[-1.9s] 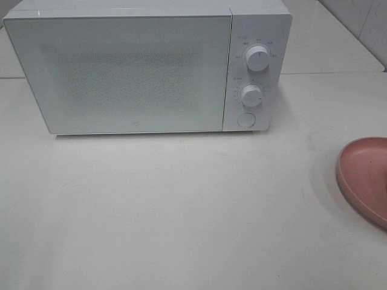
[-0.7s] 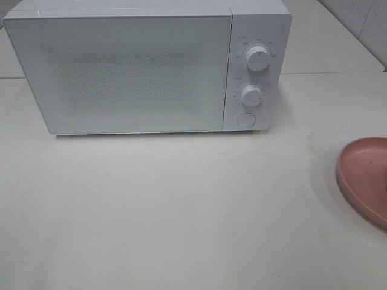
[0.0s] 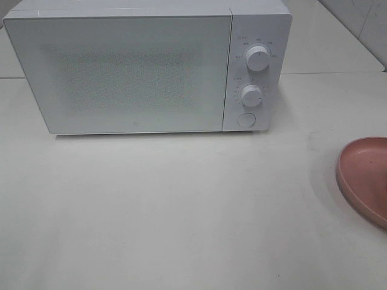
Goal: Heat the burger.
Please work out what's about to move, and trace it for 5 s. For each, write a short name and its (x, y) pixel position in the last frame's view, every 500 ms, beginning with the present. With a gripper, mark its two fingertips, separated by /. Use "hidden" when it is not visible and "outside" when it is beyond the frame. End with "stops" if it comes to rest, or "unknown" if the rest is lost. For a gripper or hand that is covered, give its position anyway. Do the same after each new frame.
black robot gripper: outside outside outside (325, 92)/(329, 87) (281, 113)/(286, 110) (271, 116)/(276, 114) (277, 116)/(281, 118) (285, 123)/(287, 127) (275, 139)/(276, 143) (259, 137)/(260, 142) (249, 129)/(249, 133)

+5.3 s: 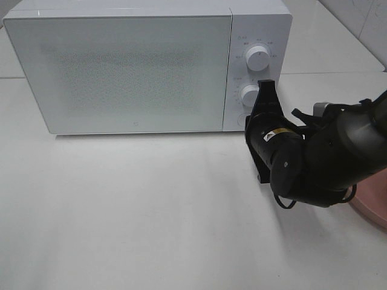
white microwave door: (126, 76) (126, 76) (126, 76) (126, 76) (124, 80) (96, 113) (68, 134) (42, 151) (36, 154) stops
black robot gripper: (249, 121)/(250, 126) (249, 118)/(249, 122) (245, 118)/(246, 123) (243, 118)/(244, 122) (242, 116)/(242, 120) (240, 116)/(241, 121) (241, 116)/(241, 120) (241, 115)/(242, 119) (242, 125)/(244, 129) (250, 141)/(254, 143) (283, 165)/(290, 164)

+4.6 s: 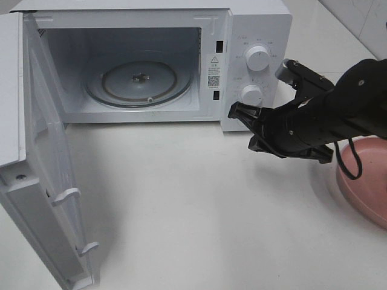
pink plate: (386, 184) (386, 184) (386, 184) (386, 184) (386, 184) (386, 184) (386, 184) (386, 183) (386, 181) (386, 180) (386, 175)
black robot gripper: (252, 145)/(256, 146) (290, 170)/(298, 168) (304, 172)/(331, 167) (311, 169)/(362, 160) (315, 174)/(372, 163) (316, 183)/(367, 173) (321, 189)/(360, 181) (337, 185)/(345, 180) (346, 187)/(353, 182) (350, 190)/(357, 184) (345, 185)/(353, 180)

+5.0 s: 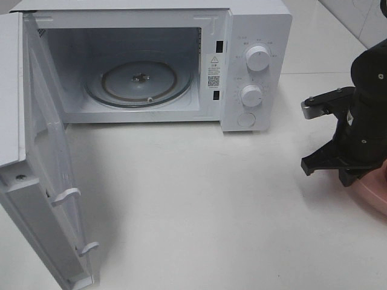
pink plate: (386, 175) (386, 169) (386, 169) (386, 169) (385, 170) (378, 172) (368, 173) (346, 165) (321, 160) (282, 161) (265, 158)
burger with lettuce: hidden hidden hidden hidden hidden hidden hidden hidden (337, 126) (288, 124) (261, 121)
black robot gripper: (345, 185)/(353, 180) (355, 185)/(362, 179) (370, 195)/(376, 188) (375, 198)/(380, 192) (375, 202)/(381, 196) (360, 209)/(364, 202) (345, 214)/(349, 207) (333, 213)/(335, 206) (317, 213)/(318, 205) (294, 214)/(293, 207) (284, 211)/(283, 203)

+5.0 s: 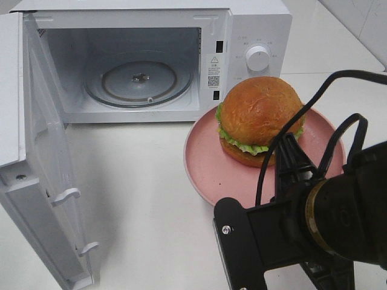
pink plate: (265, 158) (219, 163) (198, 161) (204, 160) (211, 160) (213, 159) (204, 148) (189, 134) (174, 128) (160, 121) (148, 114)
burger with lettuce: (261, 121) (218, 124) (194, 122) (198, 123) (203, 124) (206, 124) (199, 113) (186, 100) (172, 95) (158, 90) (147, 85)
black robot gripper: (284, 211)/(283, 203) (251, 213)/(249, 205) (236, 211)/(234, 203) (243, 208)/(241, 200) (250, 204)/(249, 196) (255, 200)/(254, 192) (247, 188)/(246, 180) (230, 173)/(229, 166) (210, 164)/(209, 157) (189, 155)/(188, 148) (172, 146)/(171, 140)

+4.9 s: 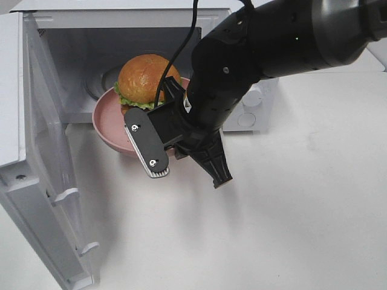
pink plate: (149, 117) (143, 108) (136, 99) (131, 89) (133, 80) (138, 76) stops
burger with lettuce: (149, 88) (141, 79) (132, 71) (128, 62) (132, 56) (138, 54) stops
black robot gripper: (175, 149)/(174, 142) (161, 139)/(161, 133) (147, 130)/(147, 123) (136, 118)/(136, 112) (135, 107)/(135, 101) (138, 102)/(138, 96) (138, 102)/(138, 93) (134, 104)/(134, 83) (138, 110)/(139, 79) (146, 116)/(147, 80) (161, 124)/(162, 87)

